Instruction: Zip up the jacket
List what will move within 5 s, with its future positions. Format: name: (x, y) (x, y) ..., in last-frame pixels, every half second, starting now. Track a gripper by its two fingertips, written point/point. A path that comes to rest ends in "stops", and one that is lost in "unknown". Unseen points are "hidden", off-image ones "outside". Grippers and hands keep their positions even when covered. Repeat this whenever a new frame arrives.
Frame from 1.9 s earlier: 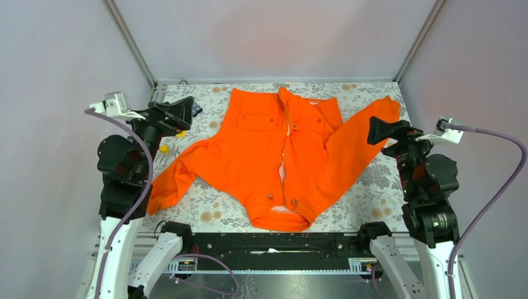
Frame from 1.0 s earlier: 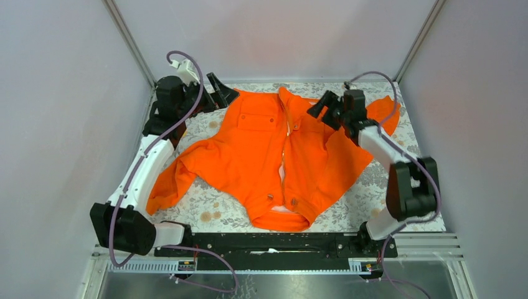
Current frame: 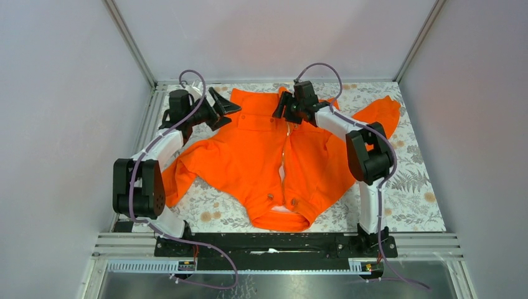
robot's left gripper: (232, 120)/(241, 108) (243, 128)/(253, 118) (243, 127)/(253, 118) (243, 127)/(253, 118) (243, 127)/(254, 118) (243, 127)/(254, 118) (243, 127)/(254, 118) (244, 128)/(255, 119) (245, 128)/(256, 119) (244, 130)/(257, 122) (236, 124)/(252, 119)
robot's right gripper: (274, 116)/(285, 119) (269, 92)/(278, 92) (277, 103)/(284, 102) (287, 105)/(289, 105) (308, 97)/(310, 98) (287, 94)/(295, 95) (270, 97)/(275, 97) (281, 103)/(287, 103) (279, 101)/(289, 100) (279, 99)/(289, 98) (284, 97)/(284, 97)

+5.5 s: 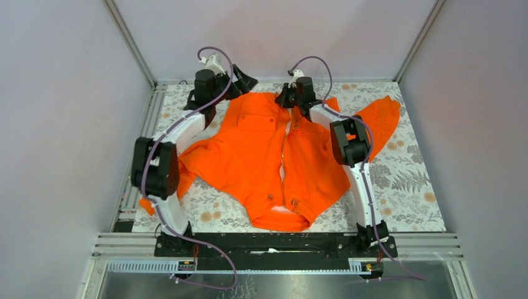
robot's left gripper: (242, 88)/(256, 82) (260, 90)/(269, 86) (266, 85)/(270, 83) (273, 92)/(275, 90) (273, 84)/(273, 84) (272, 67)/(274, 67) (266, 82)/(266, 82) (274, 90)/(273, 93) (274, 89)/(273, 92) (280, 91)/(279, 93) (269, 90)/(268, 92)

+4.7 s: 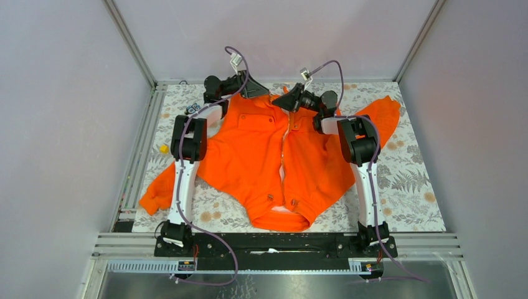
robot's left gripper: (270, 90)/(269, 92) (270, 89)/(269, 92) (284, 91)/(283, 94) (274, 96)/(273, 97) (272, 95)/(272, 96) (274, 96)/(273, 97) (274, 96)/(274, 96) (275, 94)/(275, 94) (272, 97)/(272, 97) (267, 101)/(267, 101) (264, 101)/(264, 101)
robot's right gripper: (272, 102)/(272, 102) (273, 101)/(273, 101) (273, 100)/(273, 100) (276, 100)/(276, 100) (278, 98)/(278, 98) (278, 98)/(278, 98) (279, 97)/(279, 97) (263, 88)/(271, 84) (273, 89)/(283, 87) (300, 83)/(305, 84) (286, 93)/(290, 94)

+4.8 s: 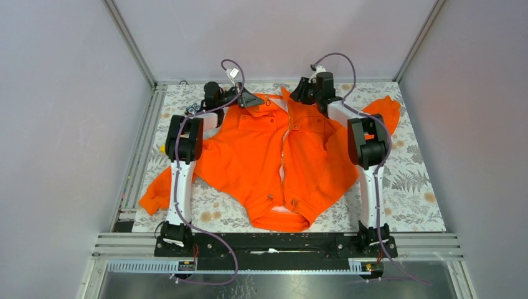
robot's left gripper: (264, 101)/(264, 101) (264, 100)/(264, 100) (264, 105)/(264, 105) (263, 106)/(263, 106) (263, 104)/(263, 104) (267, 107)/(267, 107) (270, 113)/(270, 113) (272, 116)/(272, 116) stops
robot's right gripper: (290, 96)/(296, 97) (282, 88)/(287, 89) (277, 96)/(285, 97) (283, 96)/(283, 96) (291, 83)/(291, 83) (285, 99)/(285, 99) (281, 104)/(281, 104) (280, 107)/(280, 107) stops

